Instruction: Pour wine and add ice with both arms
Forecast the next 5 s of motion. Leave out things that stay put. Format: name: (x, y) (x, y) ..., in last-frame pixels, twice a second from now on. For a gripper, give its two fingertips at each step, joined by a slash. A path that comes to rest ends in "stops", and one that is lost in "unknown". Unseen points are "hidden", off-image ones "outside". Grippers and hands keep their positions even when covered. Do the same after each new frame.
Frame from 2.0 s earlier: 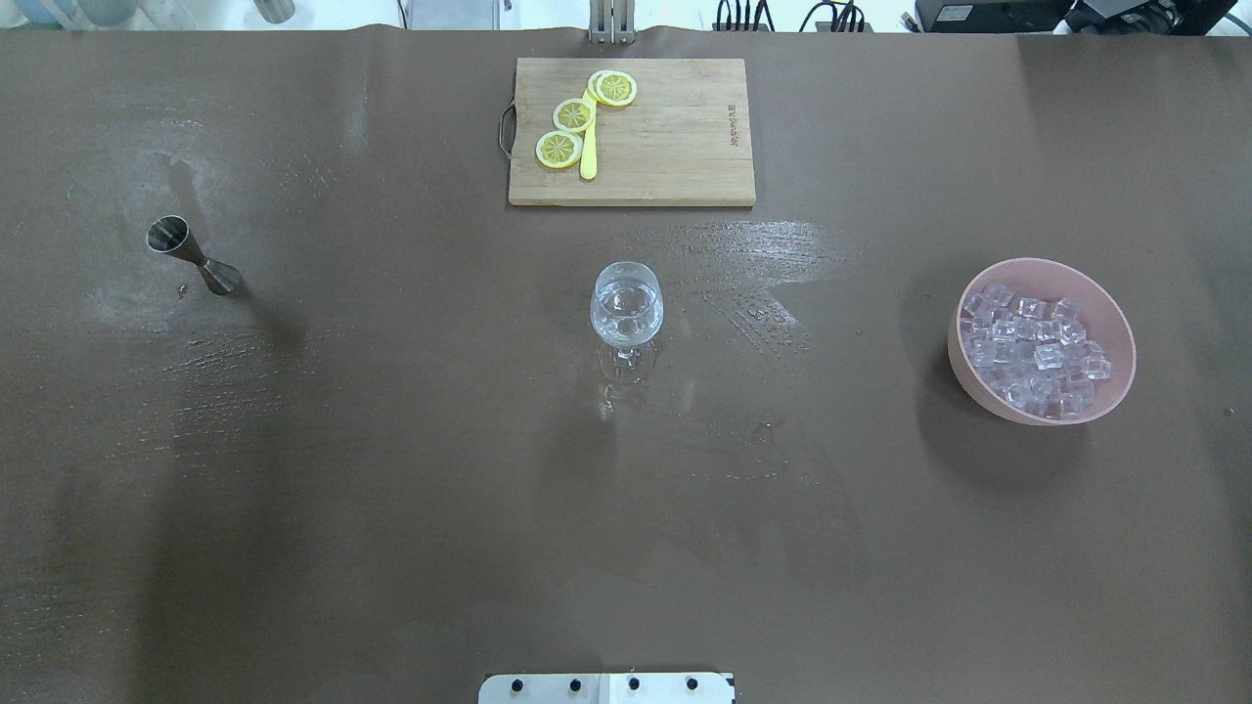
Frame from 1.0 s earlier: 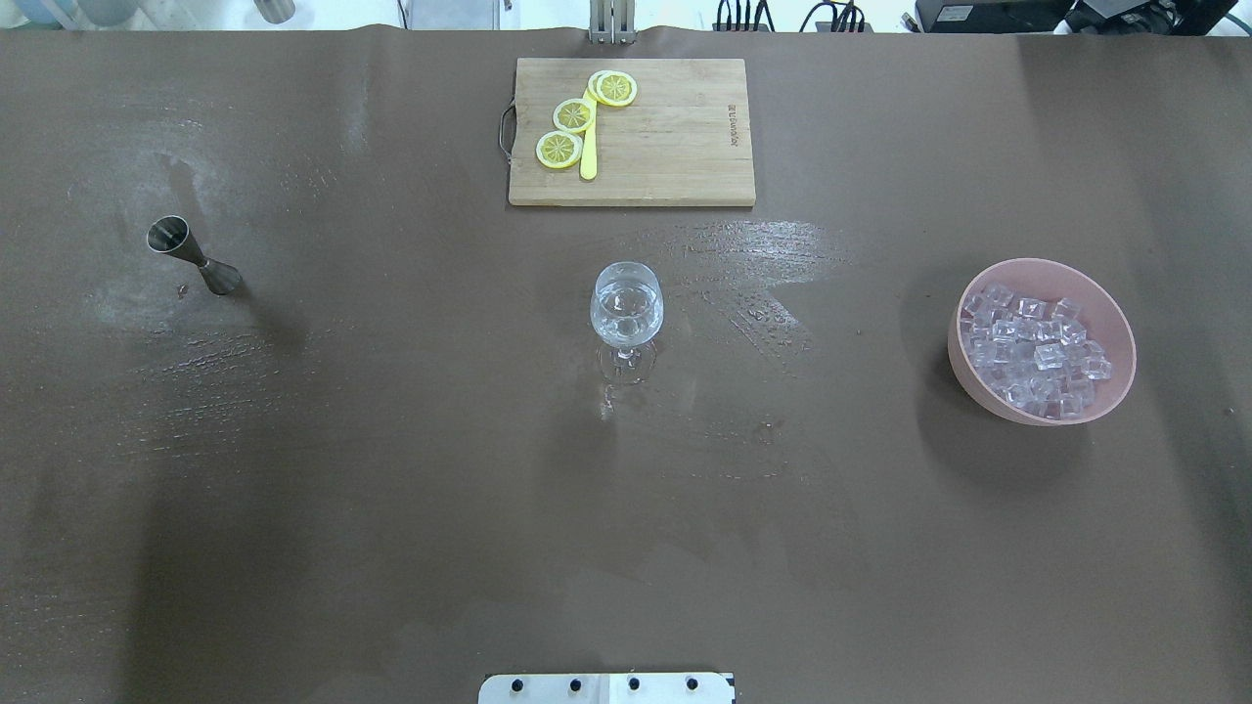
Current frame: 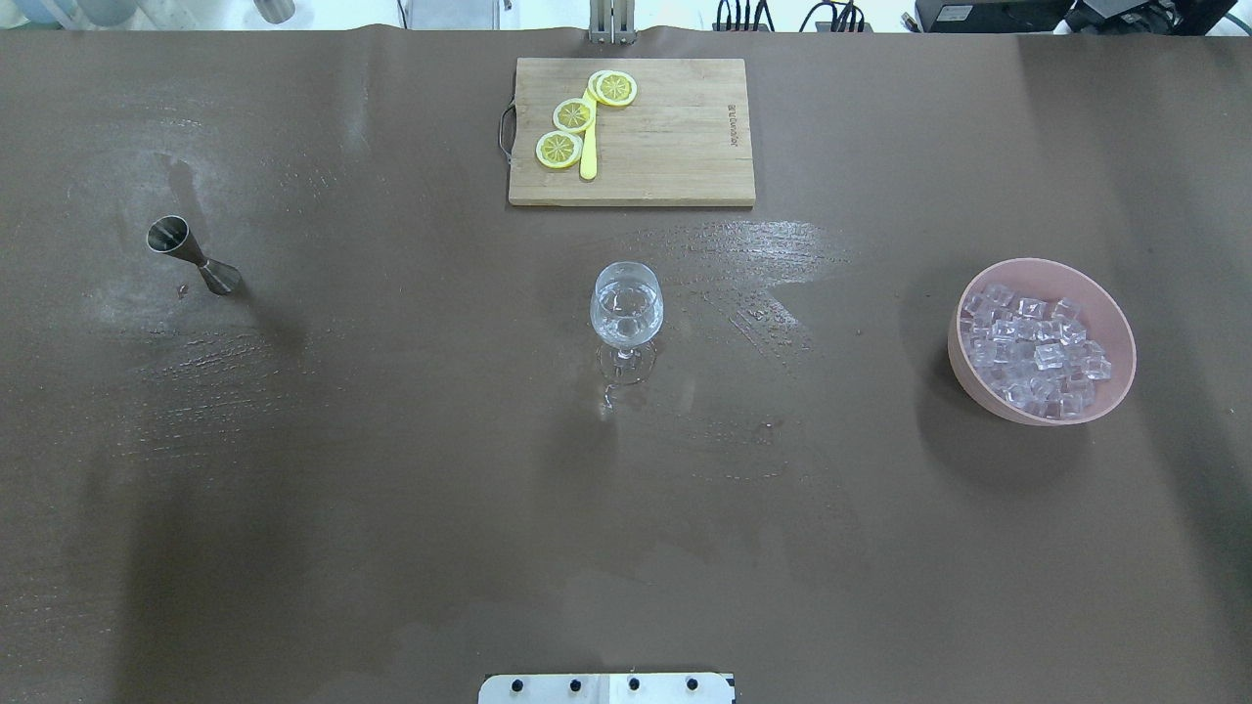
robot's left gripper: outside outside (41, 243)/(81, 290) (123, 248)/(160, 298) (144, 245)/(179, 296) (149, 247)/(189, 291) (168, 256)/(209, 299) (183, 242)/(225, 285) (183, 237)/(227, 278) (197, 241)/(236, 275) (216, 256)/(230, 268)

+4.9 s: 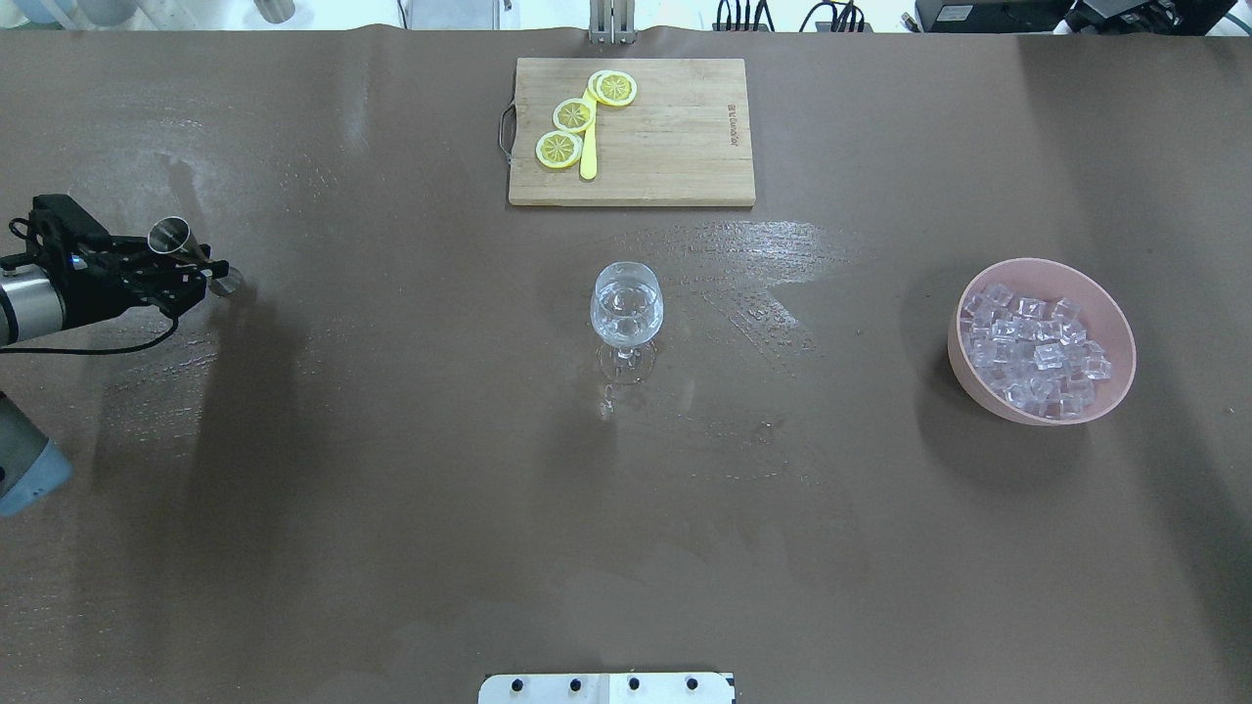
steel jigger: (194, 256) (209, 243) (224, 229) (289, 209) (376, 185) (450, 185) (507, 196) (538, 214) (563, 238) (583, 232) (589, 220)
robot's left gripper: (212, 253)/(232, 270) (226, 258)/(236, 267) (249, 234)/(259, 244) (283, 200)/(294, 211) (395, 188)/(405, 200) (481, 185)/(492, 198) (518, 200)/(527, 215) (556, 215)/(566, 233) (573, 228)/(580, 247) (595, 215)/(601, 235) (596, 189)/(599, 209)

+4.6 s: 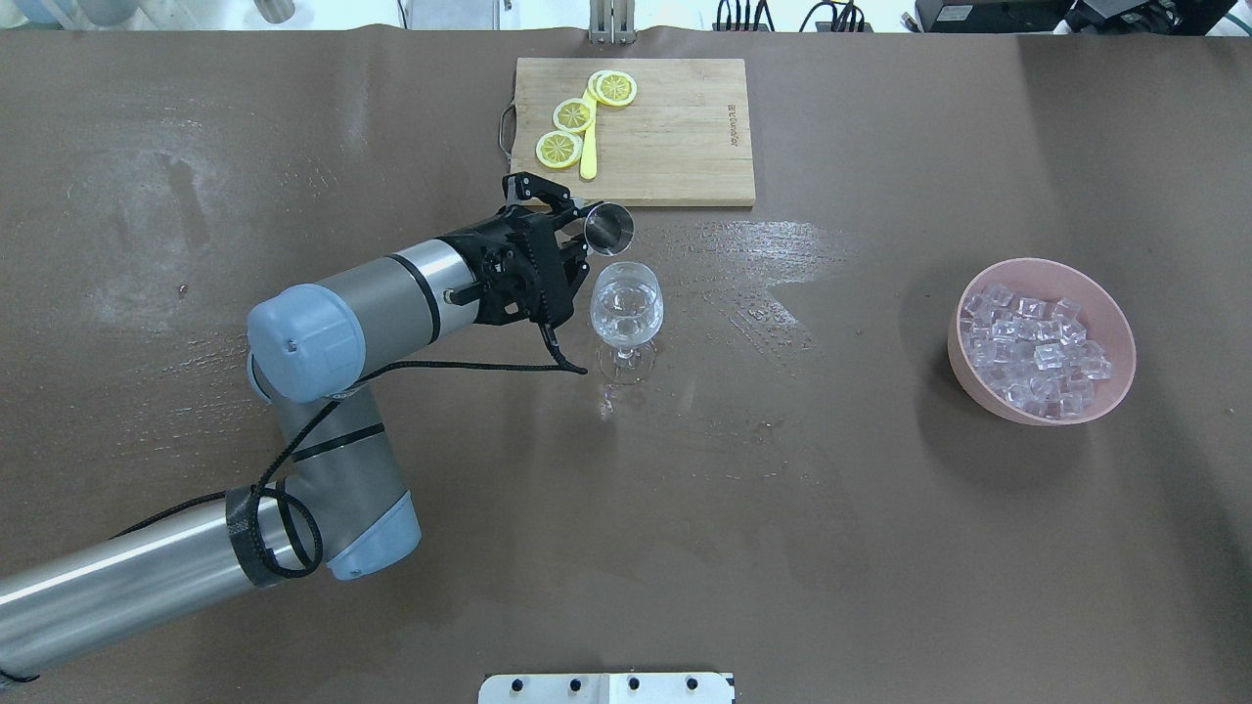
steel jigger: (589, 229) (589, 217) (589, 206) (589, 196) (593, 196) (596, 199) (593, 190) (591, 183) (552, 175) (419, 187) (297, 203)
robot's left gripper: (600, 207)/(605, 227) (592, 184)/(595, 204) (589, 174)/(590, 194) (594, 170)/(593, 189) (603, 176)/(600, 194) (604, 173)/(600, 190) (602, 165)/(597, 181) (602, 162)/(596, 177) (566, 150)/(564, 167) (416, 161)/(424, 179) (300, 187)/(316, 201)

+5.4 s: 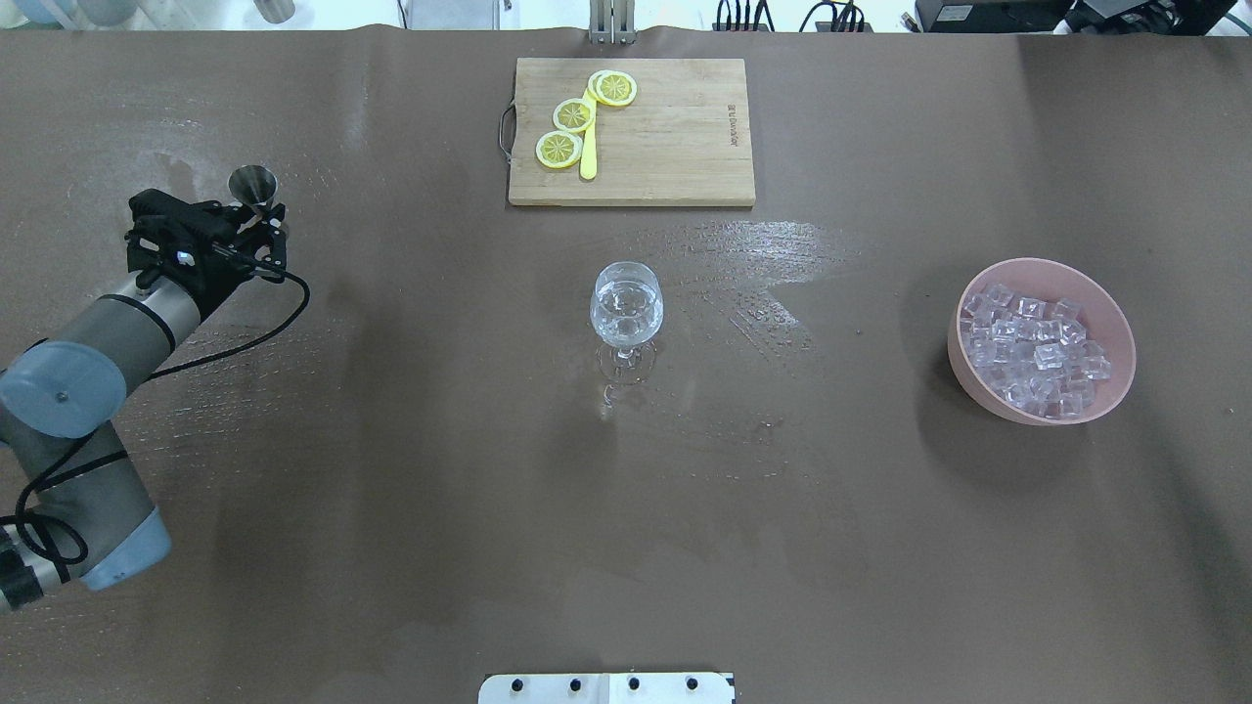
steel jigger: (256, 203) (206, 198) (167, 196) (164, 206) (161, 217) stops
robot's left gripper: (265, 199)/(282, 208) (203, 207)/(219, 211) (176, 204)/(192, 205) (168, 210)/(192, 211) (131, 216)/(196, 220) (87, 242)/(151, 247) (50, 276)/(107, 283) outside outside stops
robot's right gripper: (1248, 251)/outside (1221, 257)/outside (1202, 255)/outside (1187, 254)/outside (1173, 254)/(1244, 257) (1166, 252)/(1237, 255) (1161, 250)/(1231, 254) (1154, 239)/(1225, 240) (1100, 276)/(1171, 269) (1064, 336)/(1133, 328) (1025, 354)/(1089, 345)

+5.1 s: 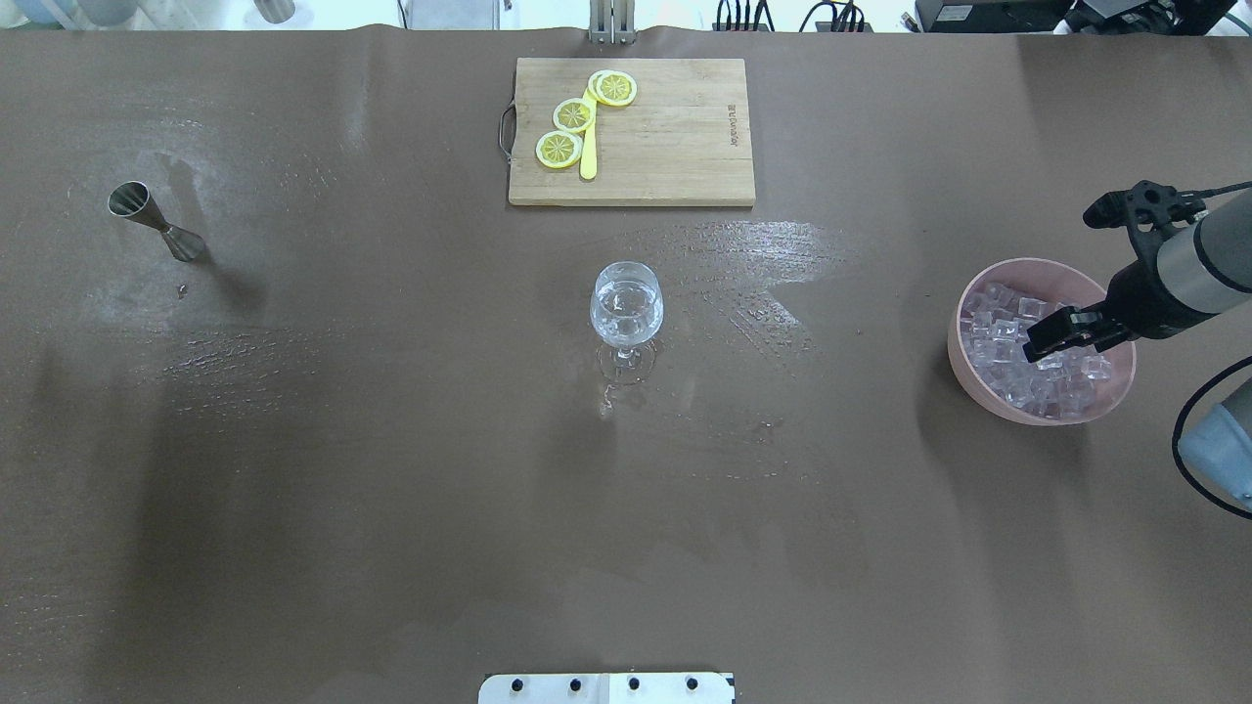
clear ice cube: (1047, 358) (1047, 358) (1047, 358) (1005, 305) (874, 231) (671, 249) (628, 255) (627, 280) (626, 304) stops
robot's right gripper: (1022, 357)/(1085, 347) (1016, 366)/(1069, 357) (1028, 366)/(1048, 362) (1019, 304)/(1039, 302) (845, 225)/(869, 229) (653, 248)/(679, 255) (606, 253)/(633, 260) (595, 258)/(640, 270) (654, 240)/(739, 259) (903, 215)/(981, 211) (1134, 222)/(1207, 207)

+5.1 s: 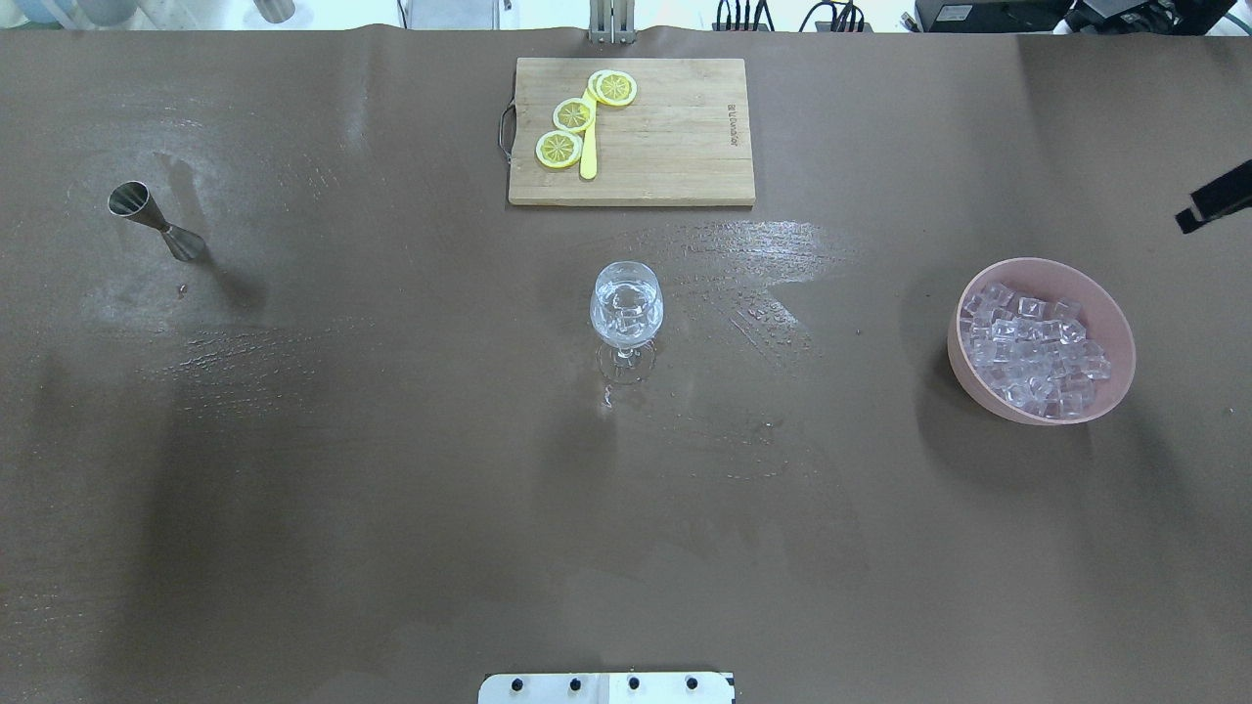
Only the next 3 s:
robot's right gripper: (1170, 229)/(1241, 213) outside outside outside outside outside outside

